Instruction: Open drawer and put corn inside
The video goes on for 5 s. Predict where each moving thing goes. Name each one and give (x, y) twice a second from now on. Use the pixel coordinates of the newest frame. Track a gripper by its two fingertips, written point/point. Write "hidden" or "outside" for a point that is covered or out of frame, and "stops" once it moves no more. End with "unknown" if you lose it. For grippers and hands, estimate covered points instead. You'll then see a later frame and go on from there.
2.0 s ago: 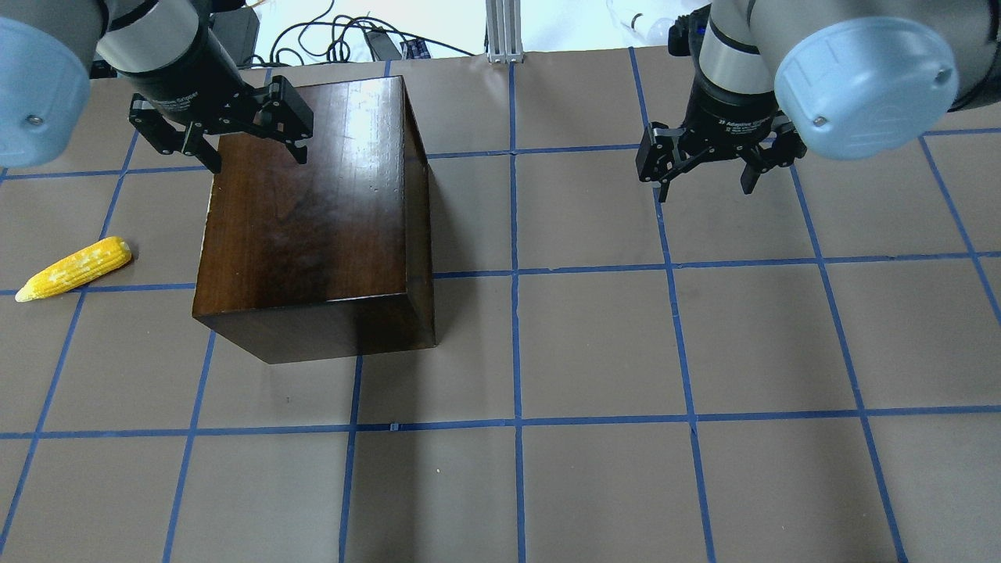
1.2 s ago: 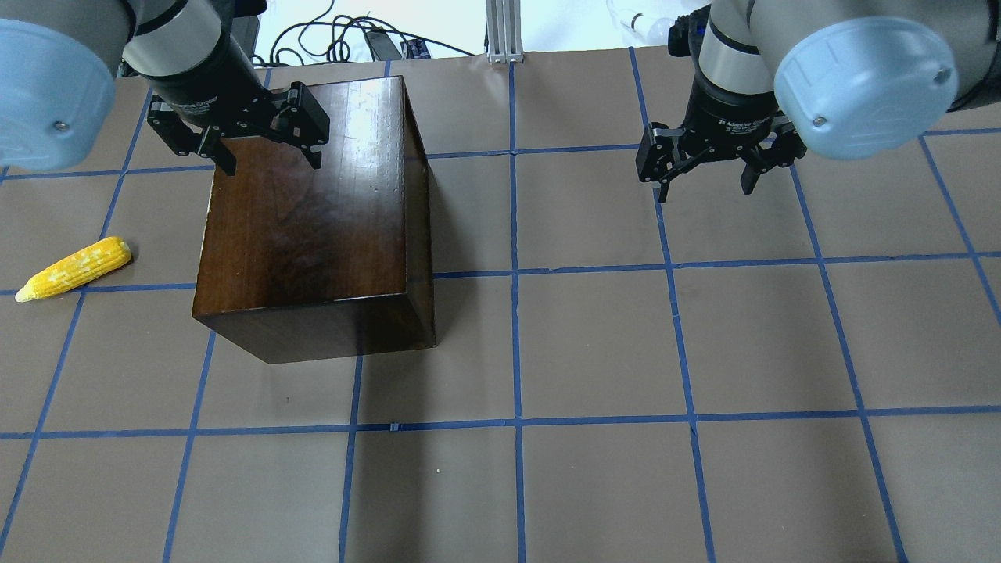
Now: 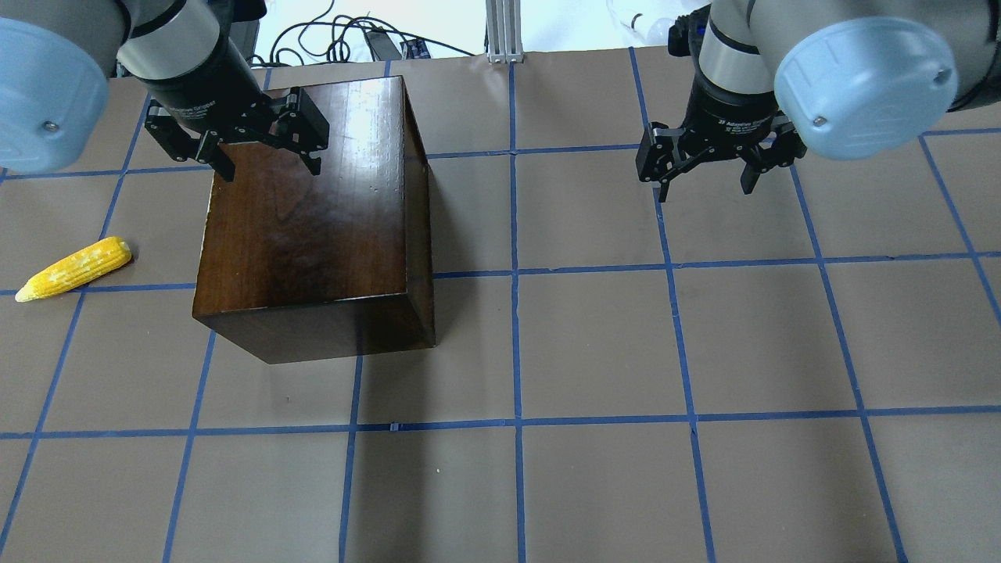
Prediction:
robot's left gripper: (236, 174)/(315, 168) (238, 175)/(317, 168) (242, 177)/(320, 169) (244, 178)/(322, 169) (243, 178)/(321, 168) (242, 180)/(320, 170) (219, 173)/(299, 164) (138, 184)/(214, 170) (101, 212)/(169, 193) (89, 232)/(150, 215) (110, 237)/(165, 219)

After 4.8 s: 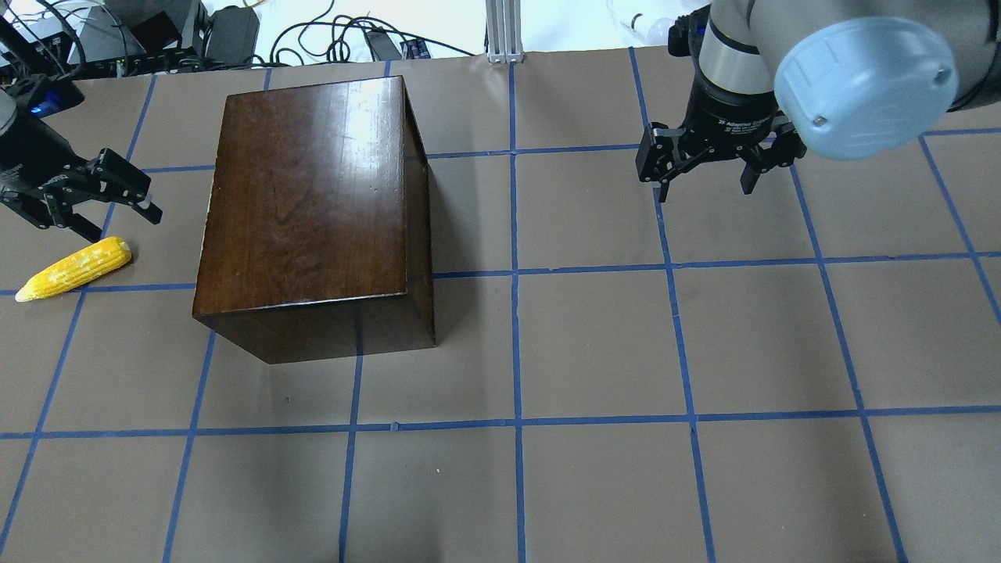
wooden drawer with white handle: hidden hidden hidden hidden hidden hidden hidden (291, 221) (284, 222) (267, 223) (251, 224)
robot's left gripper: (102, 237)/(158, 219) (121, 235)/(173, 218) (146, 234)/(193, 218) (162, 235)/(207, 218) (173, 239)/(216, 220) (179, 242)/(221, 223) (180, 242)/(222, 224) (177, 243)/(219, 225) (168, 244)/(212, 228) (145, 249)/(189, 232) (125, 254)/(168, 236)

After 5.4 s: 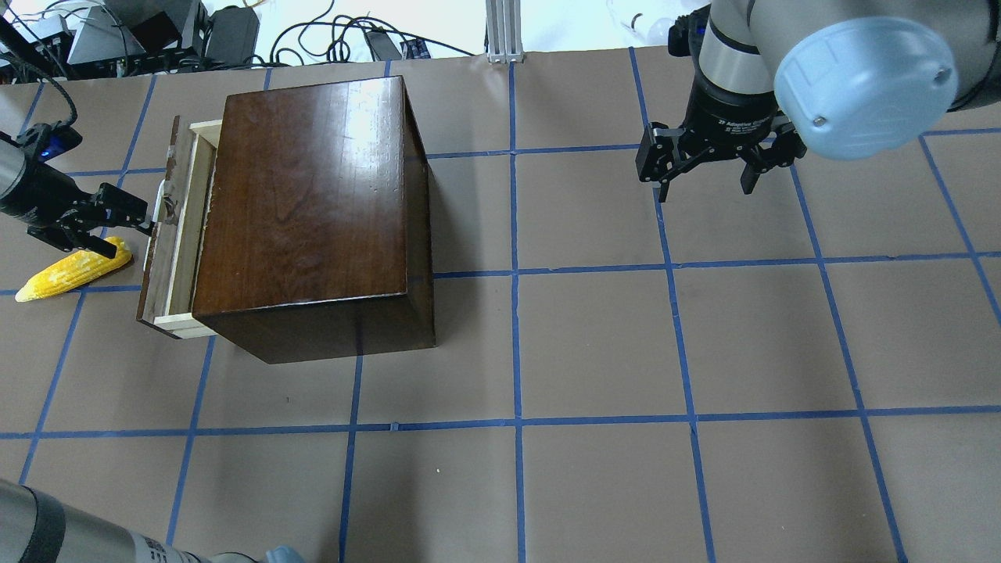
wooden drawer with white handle: (241, 225) (233, 227) (227, 227) (221, 228) stops
robot's left gripper: (118, 253)/(162, 235) (109, 255)/(152, 237) (102, 256)/(146, 237) (85, 256)/(129, 236) (55, 248)/(103, 232) (32, 246)/(82, 247) (44, 240)/(84, 259) (52, 248)/(84, 273) (49, 264)/(76, 291) (57, 265)/(81, 295) (66, 272)/(85, 294)

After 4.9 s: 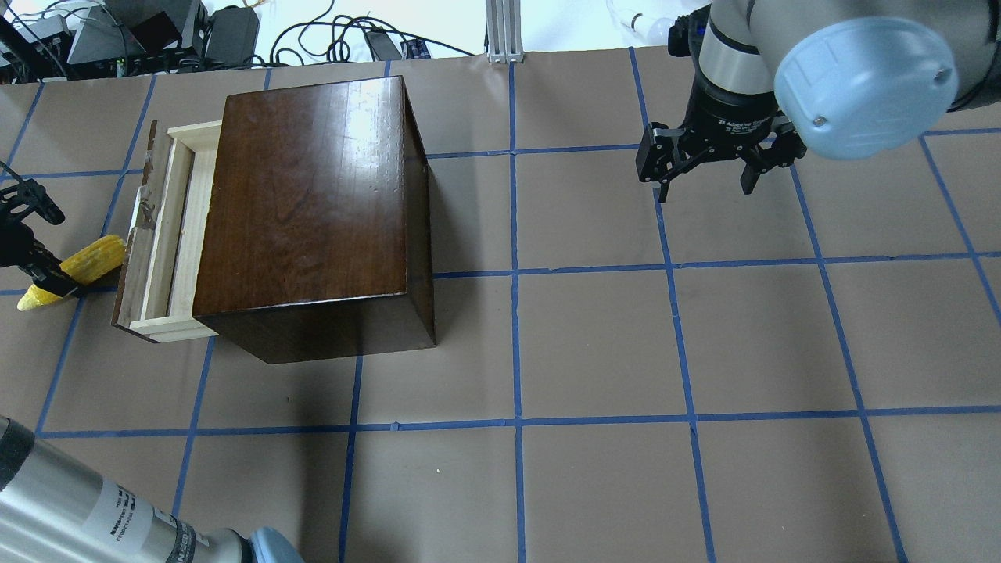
yellow corn cob: (75, 272) (75, 272) (69, 260) (40, 235) (35, 198) (59, 174) (112, 179) (146, 190) (154, 205) (181, 242) (181, 242)
robot's left gripper: (63, 269)/(84, 295) (73, 277)/(84, 290) (67, 267)/(75, 277) (40, 242)/(49, 253) (25, 212)/(37, 220) (55, 186)/(72, 190) (120, 188)/(138, 187) (145, 206)/(164, 203) (153, 222)/(172, 218) (119, 215)/(181, 205) (110, 198)/(180, 189)

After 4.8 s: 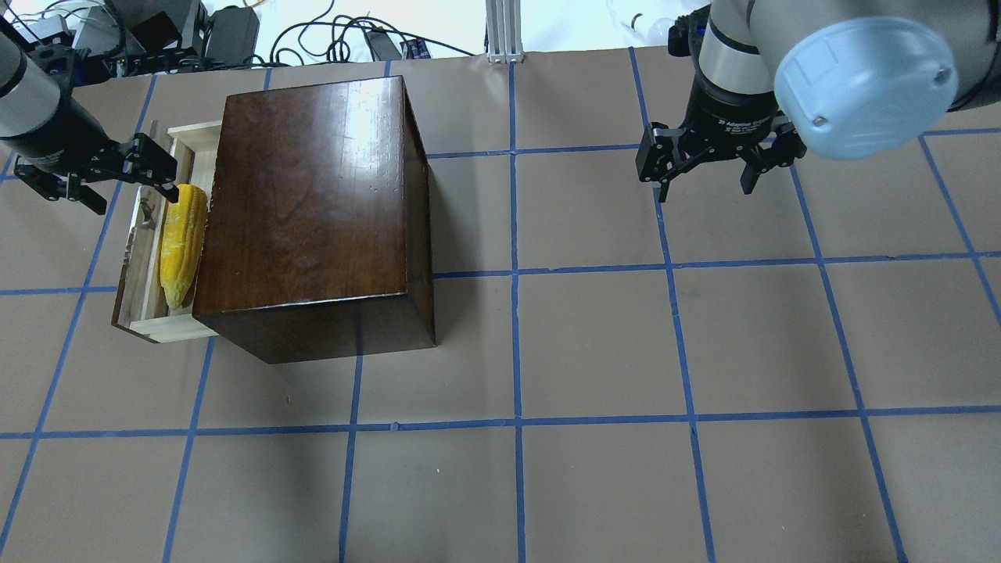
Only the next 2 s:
robot's left gripper: (110, 208)/(176, 198) (141, 182)/(214, 175) (207, 182)/(286, 177) (204, 180)/(286, 174) (198, 170)/(281, 164)

